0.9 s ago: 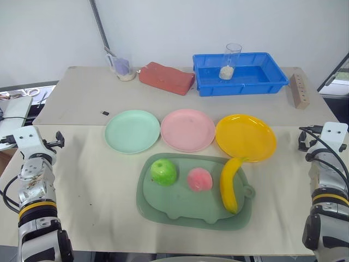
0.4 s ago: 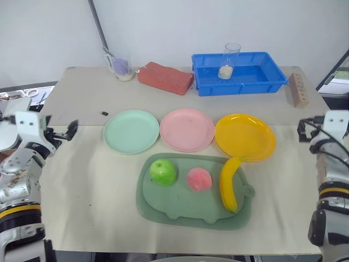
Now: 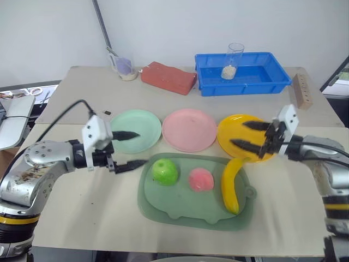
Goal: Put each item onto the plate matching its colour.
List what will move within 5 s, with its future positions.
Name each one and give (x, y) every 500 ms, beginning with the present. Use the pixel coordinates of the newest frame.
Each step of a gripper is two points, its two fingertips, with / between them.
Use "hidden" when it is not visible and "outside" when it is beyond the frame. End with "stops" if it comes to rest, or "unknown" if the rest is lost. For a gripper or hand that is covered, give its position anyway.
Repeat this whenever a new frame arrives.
green apple: (164, 172) (164, 172) (169, 172) (152, 139) (130, 124) (135, 127) (143, 131) (149, 131) stops
pink peach: (201, 180) (201, 180) (201, 180) (201, 180) (201, 180) (201, 180) (201, 180) (202, 182) (194, 135) (192, 128) (191, 129)
left gripper: (148, 161)/(140, 135) (162, 176)/(159, 151) (170, 182)/(167, 159) (156, 147)/(146, 132) (139, 127)/(121, 120) (129, 123)/(112, 111) (158, 188)/(155, 155) (161, 203)/(161, 166) (160, 156)/(147, 135) (157, 147)/(140, 131) (163, 159)/(149, 137)
right gripper: (230, 140)/(242, 123) (204, 172)/(208, 144) (198, 179)/(201, 150) (186, 155)/(195, 130) (168, 135)/(183, 114) (187, 150)/(198, 129) (198, 181)/(203, 157) (198, 187)/(200, 169) (188, 136)/(197, 123) (188, 126)/(198, 114) (207, 136)/(211, 115)

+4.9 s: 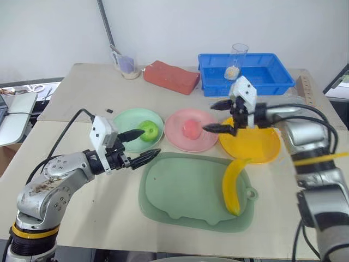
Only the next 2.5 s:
yellow banana: (230, 185) (230, 185) (230, 185) (233, 174) (243, 148) (246, 131)
left gripper: (161, 150)/(145, 131) (170, 195)/(166, 163) (174, 211)/(174, 173) (175, 203)/(173, 167) (182, 173)/(174, 142) (186, 163)/(175, 136)
right gripper: (202, 128)/(210, 107) (225, 171)/(217, 147) (235, 192)/(220, 171) (236, 179)/(224, 166) (240, 152)/(238, 139) (240, 139)/(247, 124)

